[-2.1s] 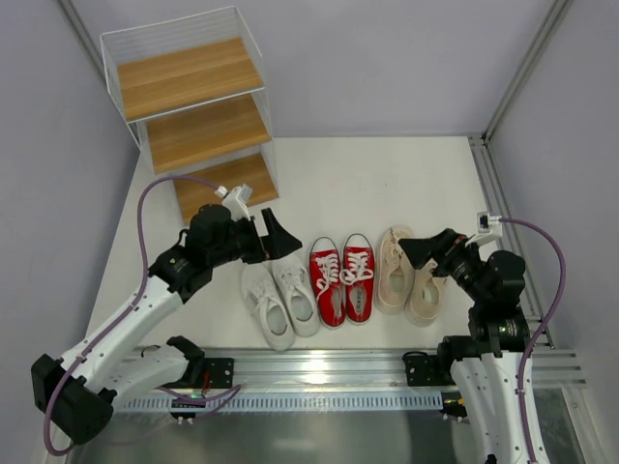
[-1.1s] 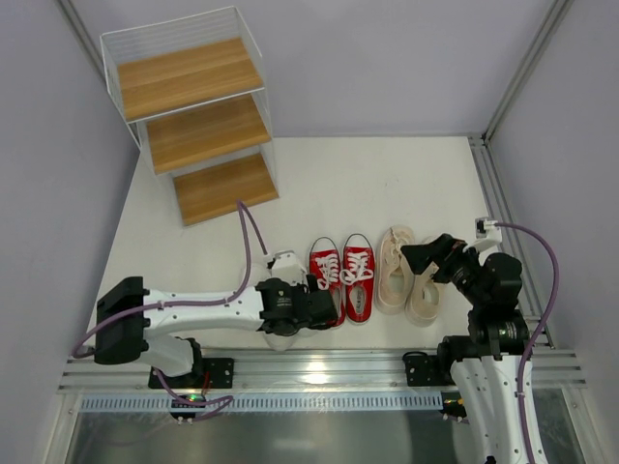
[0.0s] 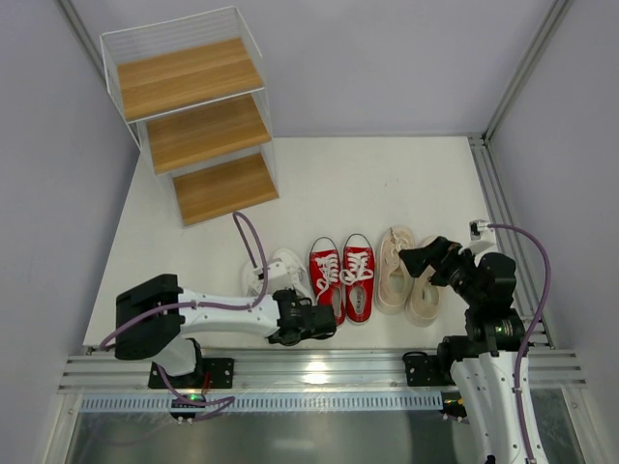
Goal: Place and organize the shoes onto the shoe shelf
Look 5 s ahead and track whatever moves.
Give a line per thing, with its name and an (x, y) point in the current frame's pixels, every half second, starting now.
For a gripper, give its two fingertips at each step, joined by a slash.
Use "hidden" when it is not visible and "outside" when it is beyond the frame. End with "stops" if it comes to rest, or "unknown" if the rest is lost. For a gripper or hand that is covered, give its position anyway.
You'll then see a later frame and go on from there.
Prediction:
white sneaker: (267, 301) (231, 271) (215, 233) (215, 212) (217, 208) (212, 204) (215, 201) stops
white sneaker: (295, 289) (263, 261) (247, 226) (247, 205) (245, 201) (240, 196) (242, 191) stops
robot's left gripper: (284, 302)/(284, 302) (246, 274)/(247, 274) (235, 241)/(235, 241) (234, 210)/(234, 210) (235, 209)/(235, 209) (225, 201)/(225, 201) (228, 198)/(230, 197) (216, 204)/(241, 193) (262, 214)/(294, 203) (330, 288)/(362, 285) (332, 295)/(351, 294)
robot's right gripper: (401, 251)/(426, 256) (399, 251)/(424, 256) (396, 249)/(420, 254) (394, 250)/(417, 254) (393, 256)/(415, 261) (393, 256)/(415, 261) (393, 256)/(416, 261) (393, 257)/(415, 263) (399, 258)/(423, 265) (418, 254)/(444, 271) (419, 254)/(445, 271)

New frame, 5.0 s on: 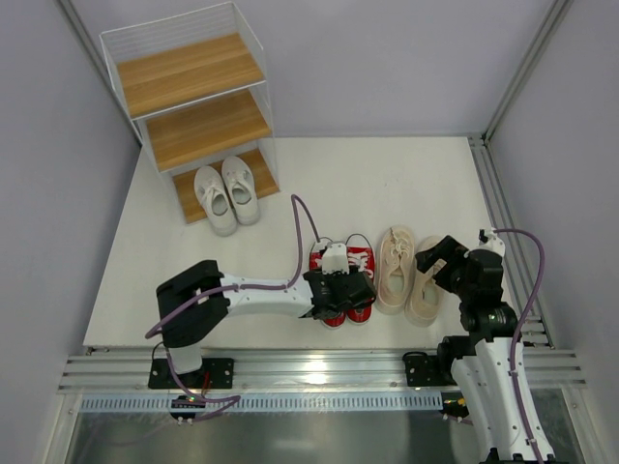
red sneaker: (327, 282) (327, 281) (310, 266) (289, 248) (247, 208) (215, 176) (199, 154) (193, 145) (187, 137) stops
red sneaker: (358, 278) (358, 278) (342, 264) (324, 247) (284, 206) (252, 173) (235, 148) (229, 138) (222, 127) stops
robot's left gripper: (331, 295)/(353, 294) (337, 289)/(352, 290) (343, 285)/(343, 285) (308, 265)/(308, 265) (244, 209)/(245, 209) (228, 175)/(229, 175) (210, 153)/(210, 153) (205, 138)/(205, 138) (205, 133)/(205, 133) (191, 130)/(216, 116) (179, 118)/(209, 98)

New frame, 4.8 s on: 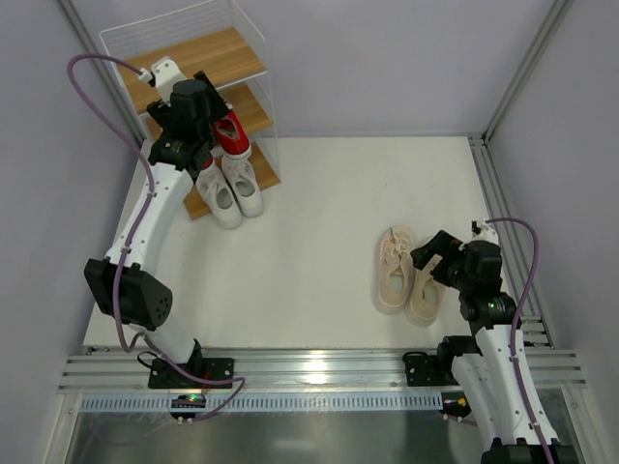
beige sneaker: (395, 270) (395, 270) (395, 270) (395, 270) (395, 270) (395, 270) (395, 269) (395, 268) (395, 267) (377, 260) (308, 243)
beige sneaker: (428, 280) (428, 280) (428, 280) (428, 280) (428, 280) (428, 280) (429, 278) (429, 276) (429, 274) (411, 267) (340, 243)
robot's left gripper: (182, 119)/(211, 100) (190, 122)/(223, 101) (210, 144)/(246, 124) (296, 227)/(334, 229) (358, 294)/(389, 313) (397, 282)/(432, 304) (394, 287)/(425, 307) (397, 285)/(426, 300) (398, 272)/(430, 284) (404, 279)/(404, 279) (312, 247)/(312, 246)
robot's right gripper: (413, 252)/(441, 266) (413, 252)/(440, 266) (413, 250)/(440, 264) (440, 245)/(467, 266) (475, 242)/(502, 271) (486, 245)/(513, 277) (489, 248)/(515, 280) (482, 249)/(510, 279) (477, 249)/(505, 278) (472, 249)/(500, 277) (463, 248)/(490, 275)

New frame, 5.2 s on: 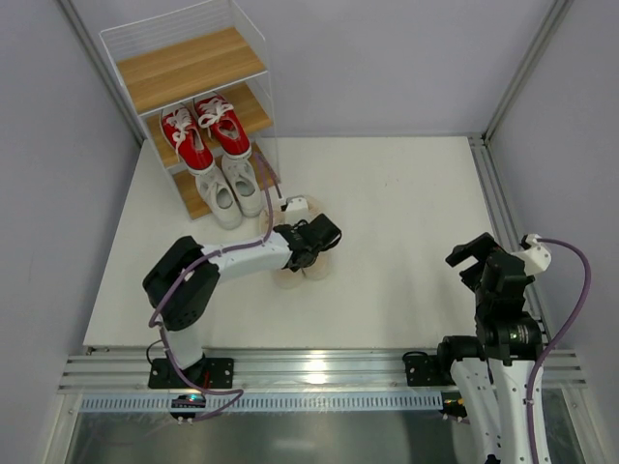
beige sneaker: (282, 245) (276, 261) (302, 269) (303, 272) (303, 272) (303, 268) (308, 262) (322, 196) (268, 69) (180, 34) (171, 47)
beige sneaker: (312, 238) (308, 259) (332, 271) (337, 273) stops
robot's left gripper: (297, 249)/(297, 249) (292, 265)/(292, 265) (313, 272)/(321, 273) (278, 269)/(314, 270) (279, 289)/(313, 293) (290, 289)/(319, 291) (296, 280)/(322, 280) (304, 216)/(335, 221) (265, 106)/(301, 106) (179, 65)/(216, 52) (164, 69)/(198, 60)
robot's right gripper: (458, 247)/(486, 273) (452, 247)/(480, 272) (453, 247)/(480, 271) (449, 248)/(477, 271) (444, 249)/(472, 271) (441, 250)/(469, 271) (441, 249)/(469, 270) (440, 249)/(468, 270) (438, 247)/(466, 267) (438, 237)/(468, 256) (436, 235)/(467, 254)

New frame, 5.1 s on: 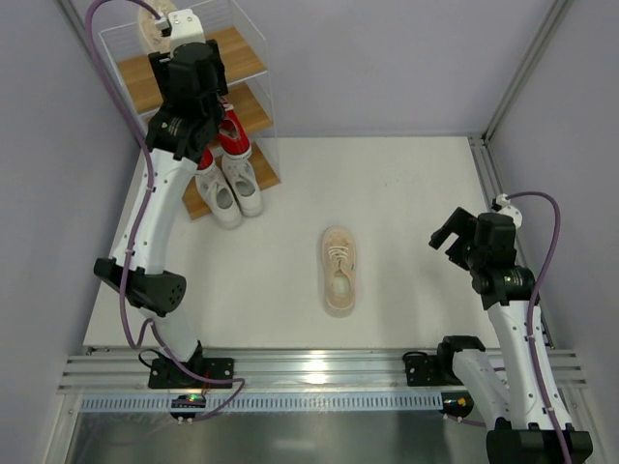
beige sneaker: (169, 51) (171, 65) stops
robot's left gripper: (172, 80)/(205, 72) (173, 95)/(204, 86) (169, 96)/(199, 86) (159, 89)/(199, 74) (155, 80)/(197, 63) (209, 103)/(257, 96) (287, 172)/(329, 182) (329, 230)/(366, 246) (334, 297)/(368, 312) (333, 296)/(367, 305) (335, 284)/(369, 288)

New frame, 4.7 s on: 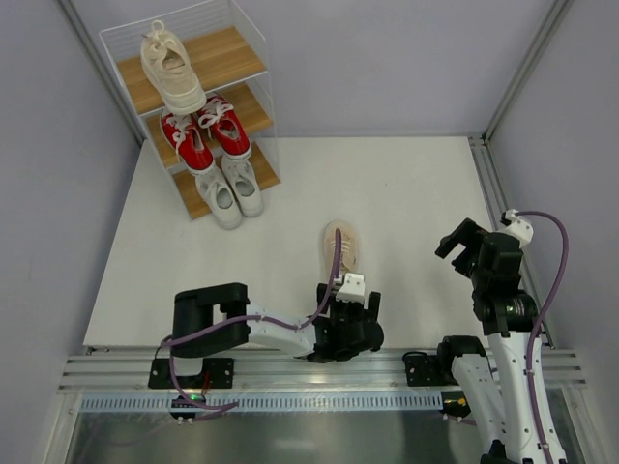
beige sneaker: (342, 266) (342, 266) (342, 266) (344, 263) (353, 257) (355, 223) (348, 194) (324, 234) (301, 274) (301, 273) (307, 270)
robot's left gripper: (334, 288)/(369, 293) (335, 284)/(370, 288) (323, 292)/(357, 295) (340, 288)/(359, 290) (343, 280)/(367, 284) (344, 233)/(370, 237) (335, 199)/(364, 204) (303, 269)/(327, 275) (288, 303)/(315, 305) (288, 301)/(321, 298) (293, 296)/(317, 293)
robot's right gripper: (444, 239)/(476, 258) (442, 240)/(473, 259) (440, 240)/(472, 258) (440, 240)/(472, 258) (440, 239)/(472, 257) (441, 239)/(473, 256) (442, 239)/(474, 257) (442, 240)/(475, 257) (434, 247)/(465, 264) stops

